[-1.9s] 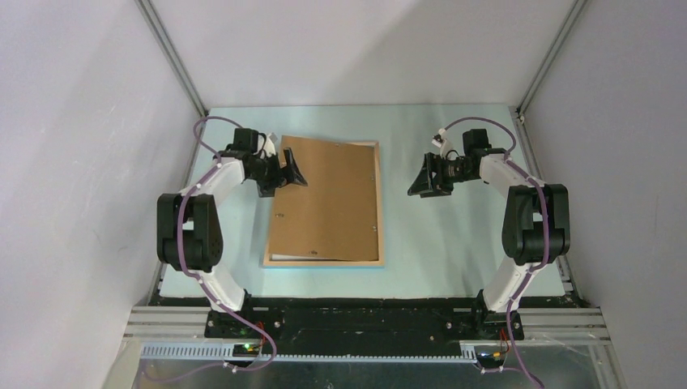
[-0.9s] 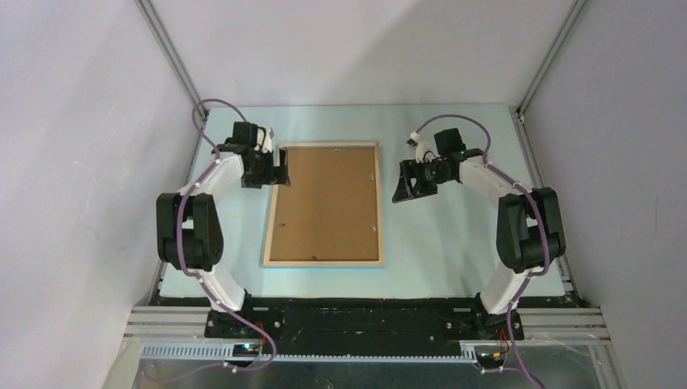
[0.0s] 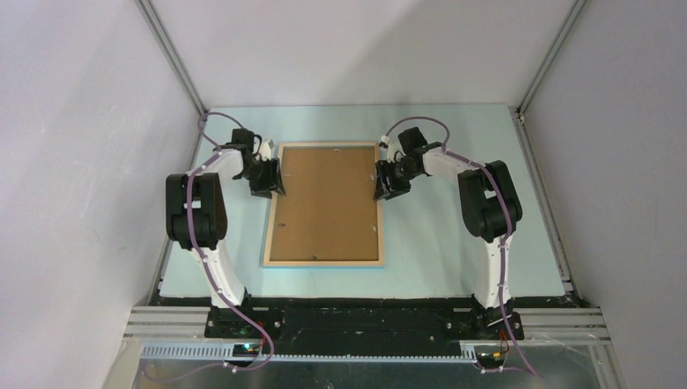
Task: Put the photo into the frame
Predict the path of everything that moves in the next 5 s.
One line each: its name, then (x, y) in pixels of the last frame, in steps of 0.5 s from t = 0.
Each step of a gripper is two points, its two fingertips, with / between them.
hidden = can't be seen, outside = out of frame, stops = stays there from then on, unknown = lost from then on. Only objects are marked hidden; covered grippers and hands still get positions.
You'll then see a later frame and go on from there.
wooden picture frame: (326, 203) (328, 203) (355, 213) (368, 218) stops
brown backing board: (326, 204) (328, 204) (355, 213) (368, 219) stops
robot's left gripper: (273, 196)/(285, 194) (275, 197)/(280, 196) (300, 208)/(305, 208) (312, 215)/(317, 215) stops
robot's right gripper: (374, 199)/(385, 198) (377, 199)/(381, 199) (404, 206)/(407, 206) (409, 210)/(422, 209) (408, 187)/(421, 186) (410, 185)/(422, 183) (409, 185)/(420, 183) (410, 185)/(418, 183) (412, 185)/(418, 184) (412, 184)/(418, 183) (410, 186)/(424, 182)

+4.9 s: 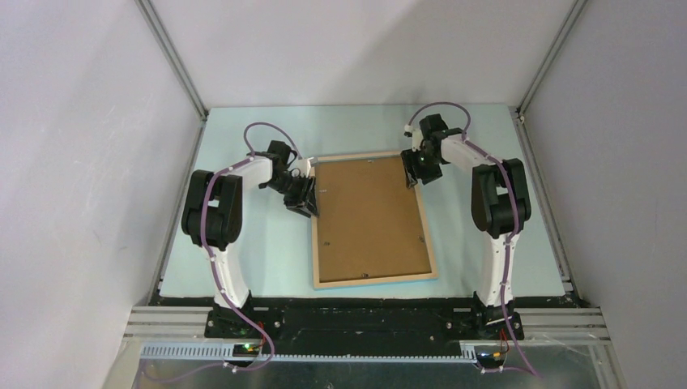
robot's right gripper: (409, 186)/(423, 183) (420, 202)/(436, 196) (423, 235)/(439, 227) (418, 241)/(432, 232) (419, 239)/(431, 232) (419, 239)/(429, 233) (422, 237)/(428, 233) (419, 238)/(432, 230) (421, 215)/(435, 212) (415, 203)/(427, 202) (418, 203)/(421, 203)

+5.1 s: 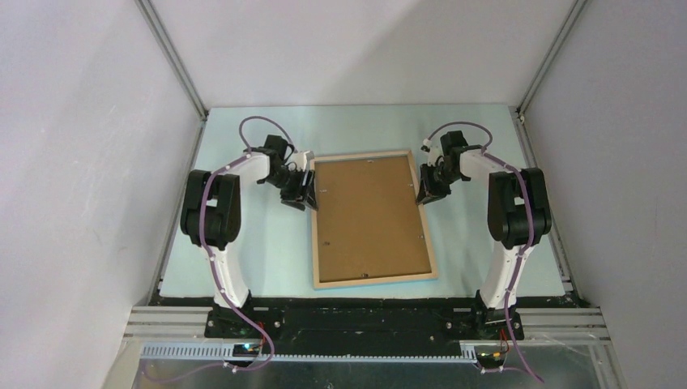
robot's left gripper: (305, 209)/(318, 209) (304, 193)/(318, 194) (313, 194)/(328, 195) (313, 193)/(329, 195) (314, 192)/(330, 196) (315, 192)/(328, 195) (316, 192)/(325, 194) (316, 192)/(321, 194) (309, 192)/(325, 196) (304, 196)/(327, 205) (306, 218)/(327, 229)

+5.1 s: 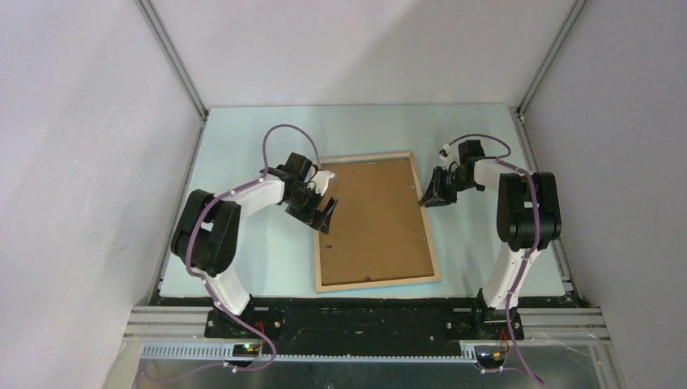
robot's left gripper: (308, 221)/(328, 233) (311, 229)/(330, 244) (311, 231)/(329, 247) (312, 233)/(325, 245) (312, 234)/(326, 247) (311, 233)/(329, 248) (311, 232)/(328, 246) stops

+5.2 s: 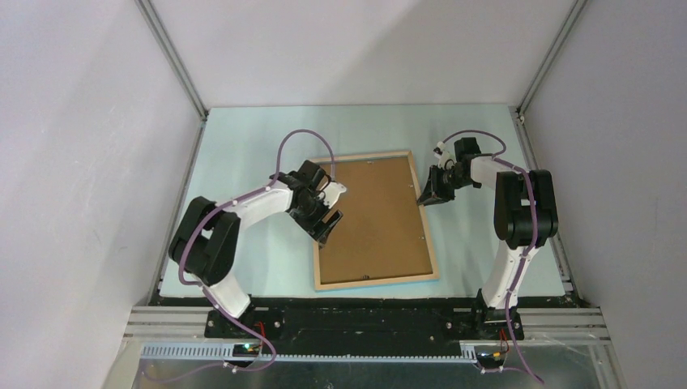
robot's left gripper: (309, 227)/(325, 242) (306, 234)/(322, 249) (309, 236)/(322, 248) (311, 238)/(321, 247) (309, 235)/(323, 249) (303, 227)/(321, 245) (293, 213)/(314, 229) (291, 213)/(313, 228) (279, 205)/(303, 218) (260, 193)/(286, 206) (243, 171)/(273, 180)
robot's right gripper: (419, 203)/(421, 204) (419, 203)/(421, 204) (419, 203)/(421, 204) (420, 203)/(421, 204) (420, 203)/(421, 203) (418, 203)/(423, 204) (415, 203)/(422, 204) (418, 204)/(421, 204) (417, 186)/(420, 185) (409, 180)/(411, 178) (397, 191)/(399, 188)

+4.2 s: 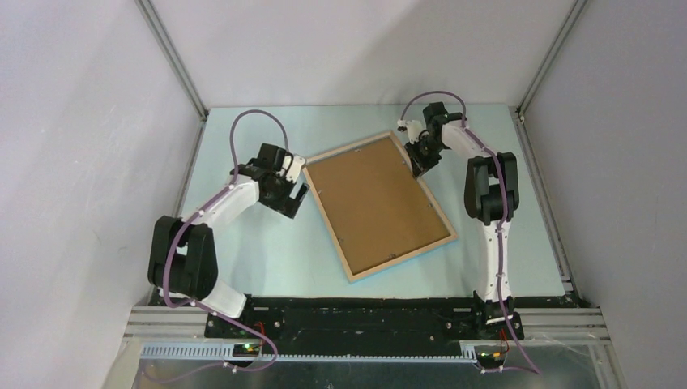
wooden picture frame: (375, 204) (371, 215) (367, 226) (366, 231) stops
brown backing board: (375, 204) (371, 215) (367, 226) (366, 231) stops
robot's left gripper: (268, 201)/(293, 214) (250, 180)/(278, 191) (249, 171)/(278, 181) (283, 157)/(308, 169) (302, 180)/(323, 192) (305, 186)/(322, 195) stops
robot's right gripper: (415, 177)/(418, 175) (403, 186)/(405, 183) (396, 191)/(398, 188) (390, 187)/(392, 184) (387, 187)/(388, 184) stops

